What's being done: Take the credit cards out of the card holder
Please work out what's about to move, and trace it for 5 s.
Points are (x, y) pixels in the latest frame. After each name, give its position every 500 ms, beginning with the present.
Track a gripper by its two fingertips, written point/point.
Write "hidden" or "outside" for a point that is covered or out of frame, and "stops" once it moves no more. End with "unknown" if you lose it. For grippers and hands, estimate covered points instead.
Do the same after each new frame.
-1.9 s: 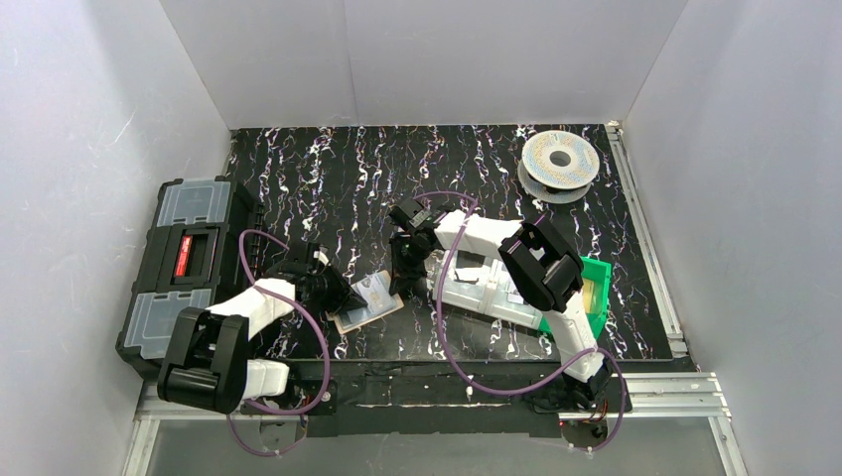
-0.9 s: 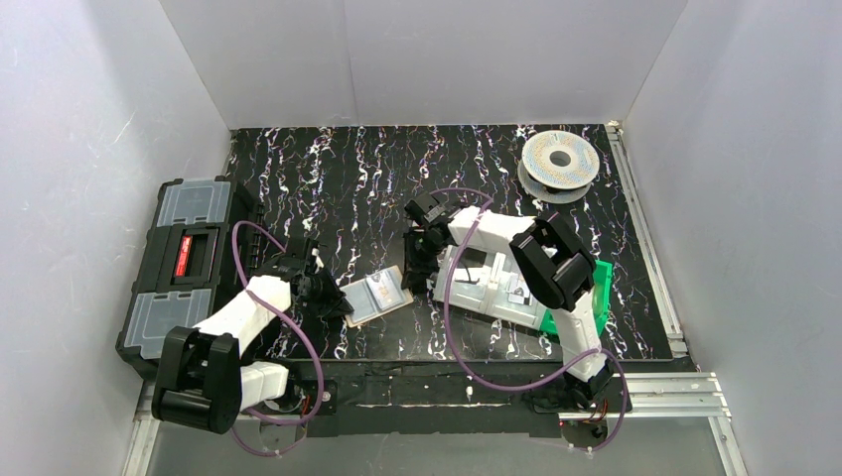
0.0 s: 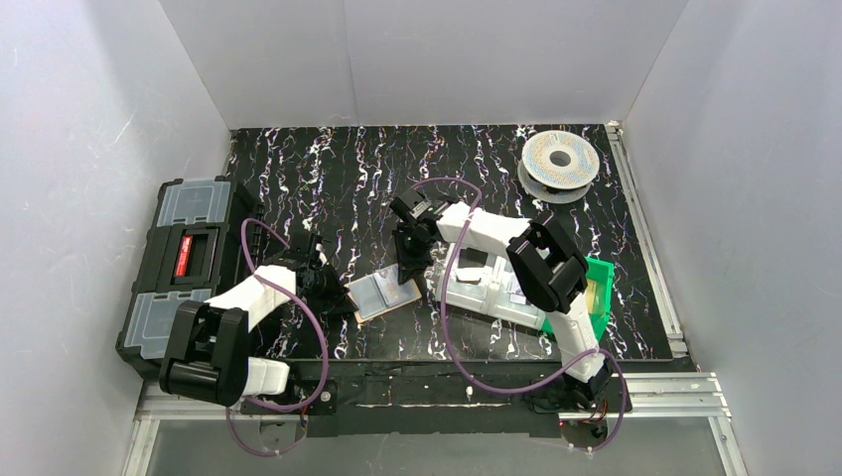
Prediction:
white credit card: (391, 287) (385, 289) (383, 289) (382, 289) (381, 289) (379, 289) (377, 290) (370, 291) (359, 287) (367, 253) (390, 227)
left gripper: (358, 308)/(353, 313) (359, 305)/(354, 310) (367, 277)/(358, 285) (376, 288)/(368, 295) (376, 288)/(368, 295) (373, 291)/(368, 295) (371, 293)/(367, 296) (364, 292)/(360, 296) (354, 284)/(350, 288) (361, 251)/(358, 255) (382, 227)/(379, 231)
right gripper: (400, 283)/(408, 281) (393, 289)/(401, 289) (393, 291)/(401, 289) (393, 291)/(401, 289) (393, 291)/(401, 289) (393, 291)/(401, 289) (393, 291)/(401, 290) (392, 291)/(401, 290) (386, 287)/(399, 288) (385, 240)/(412, 250) (400, 225)/(414, 241)

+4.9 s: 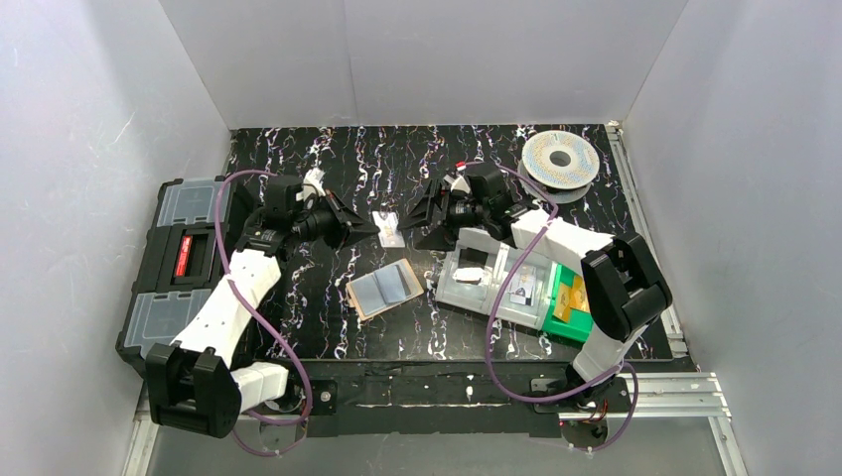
white credit card: (388, 229) (397, 221) (413, 235) (508, 283) (520, 290) (520, 291) (520, 291) (520, 291) hidden hidden hidden
left gripper: (380, 229)/(378, 233) (388, 221)/(385, 225) (393, 225)/(376, 249) (404, 248)/(376, 268) (405, 252)/(376, 271) (399, 258)/(369, 276) (370, 261)/(344, 274) (358, 253)/(328, 271) (343, 240)/(320, 269) (338, 233)/(317, 261) (344, 232)/(319, 251)
right gripper: (400, 226)/(417, 246) (399, 218)/(404, 224) (413, 233)/(417, 237) (500, 266)/(505, 271) (513, 275)/(527, 286) (506, 272)/(536, 289) (453, 283)/(477, 287) (384, 291)/(402, 286) (363, 292)/(380, 289) (357, 294)/(372, 291) (357, 298)/(371, 294)

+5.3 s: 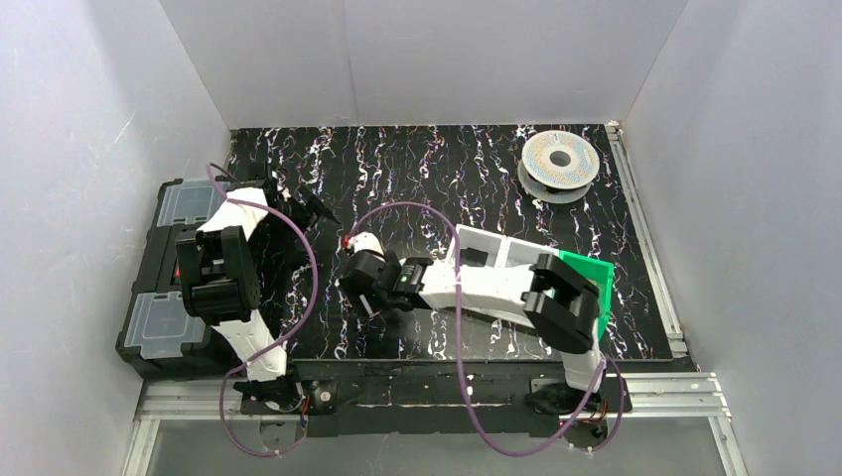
left gripper: (338, 222)/(308, 234) (336, 214)/(307, 229) (337, 213)/(308, 229) (340, 214)/(310, 232) (346, 225)/(318, 242) (358, 248)/(335, 263) (365, 268)/(347, 281) (370, 287)/(353, 299) (375, 298)/(359, 309) (377, 291)/(362, 303) (375, 283)/(360, 294)
right gripper: (360, 314)/(375, 312) (356, 316)/(368, 313) (356, 315)/(368, 311) (359, 312)/(371, 308) (369, 304)/(382, 300) (387, 289)/(401, 287) (397, 281)/(411, 280) (398, 277)/(411, 276) (397, 275)/(411, 274) (394, 277)/(408, 276) (391, 279)/(404, 278)

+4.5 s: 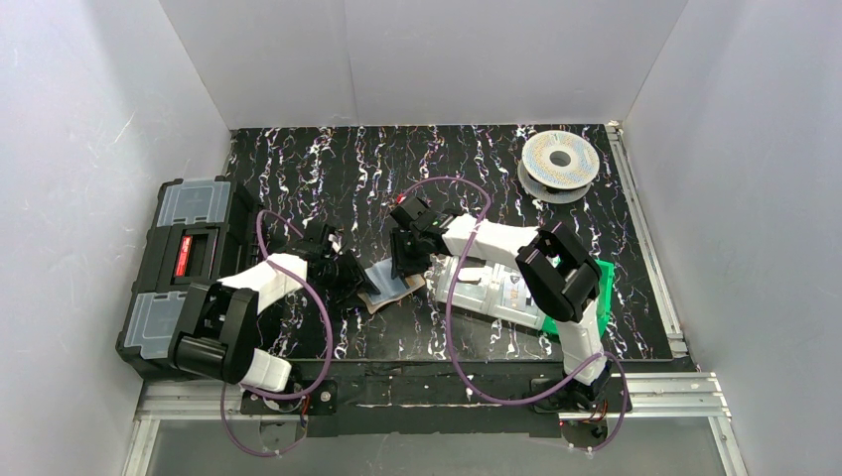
tan card holder with clear sleeves: (389, 284) (386, 281) (380, 277) (375, 281) (372, 285) (372, 286) (370, 289) (371, 289) (372, 289) (371, 289) (366, 285)
left gripper: (378, 291)/(362, 302) (375, 282)/(360, 293) (368, 275)/(355, 284) (362, 284)/(347, 290) (359, 291)/(343, 296) (370, 279)/(343, 290) (369, 283)/(335, 291) (372, 283)/(336, 292) (375, 281)/(340, 293) (376, 285)/(345, 295) (383, 275)/(359, 285)
right gripper: (393, 277)/(408, 276) (390, 279)/(404, 278) (385, 284)/(398, 283) (383, 289)/(397, 291) (382, 292)/(397, 296) (380, 289)/(398, 297) (386, 289)/(405, 294) (389, 288)/(408, 293) (392, 287)/(410, 292) stops

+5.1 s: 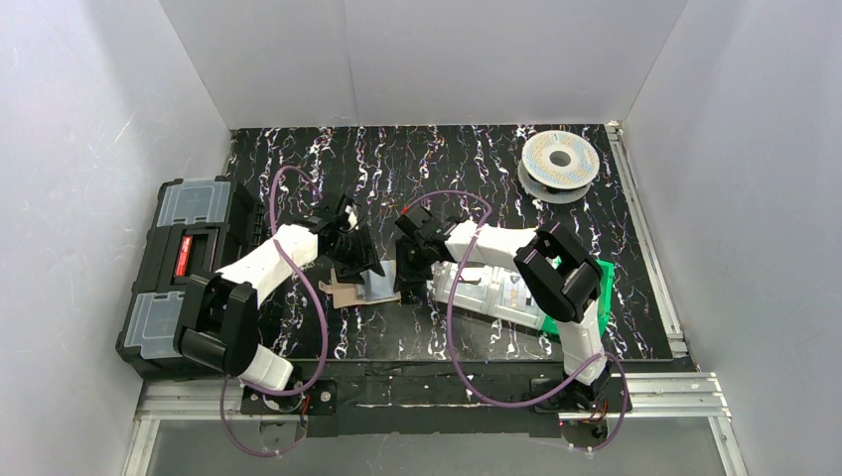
orange credit card with black stripe: hidden hidden hidden (374, 280) (374, 279) (374, 279) (373, 279) (363, 281) (356, 275) (367, 255) (391, 238)
left gripper: (384, 274)/(362, 283) (377, 273)/(360, 282) (369, 272)/(358, 281) (367, 277)/(360, 284) (368, 281)/(362, 286) (368, 282)/(363, 287) (367, 279)/(363, 283) (358, 280)/(354, 283) (351, 274)/(347, 278) (361, 256)/(358, 260) (385, 240)/(382, 244)
right gripper: (397, 288)/(410, 292) (393, 283)/(405, 285) (388, 279)/(399, 279) (385, 276)/(396, 275) (387, 274)/(398, 273) (389, 274)/(399, 272) (390, 274)/(401, 272) (389, 274)/(401, 273) (386, 270)/(404, 269) (391, 254)/(417, 260) (400, 237)/(418, 251)

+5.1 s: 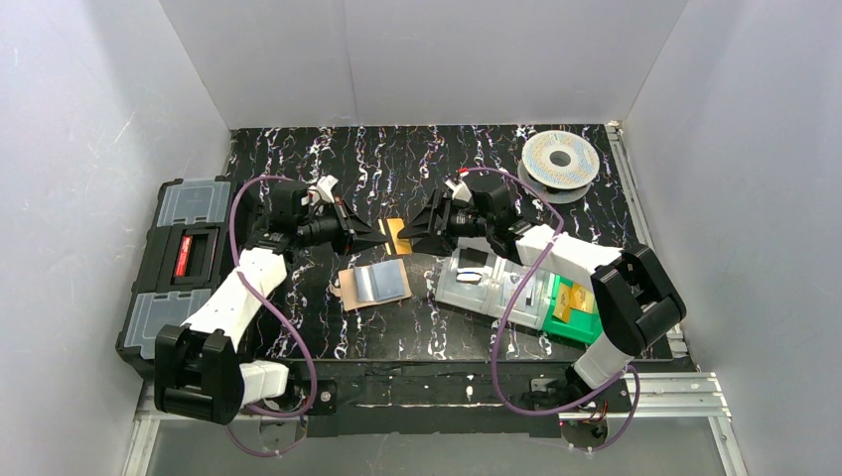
orange credit card with black stripe: (395, 237) (403, 235) (451, 247) (537, 283) (571, 302) stops
left gripper: (389, 238)/(387, 242) (397, 237)/(392, 246) (399, 239)/(357, 254) (402, 255)/(364, 262) (406, 261)/(370, 269) (407, 269)/(371, 274) (403, 274)/(375, 276) (399, 278)/(380, 279) (393, 280)/(383, 280) (395, 281)/(387, 284) (389, 288)/(383, 291)
right gripper: (399, 234)/(414, 249) (405, 235)/(410, 241) (450, 250)/(455, 255) (534, 277)/(539, 282) (565, 285)/(578, 293) (545, 264)/(578, 285) (522, 251)/(558, 270) (503, 252)/(539, 267) (483, 258)/(518, 268) (443, 260)/(471, 267) (412, 272)/(424, 275)

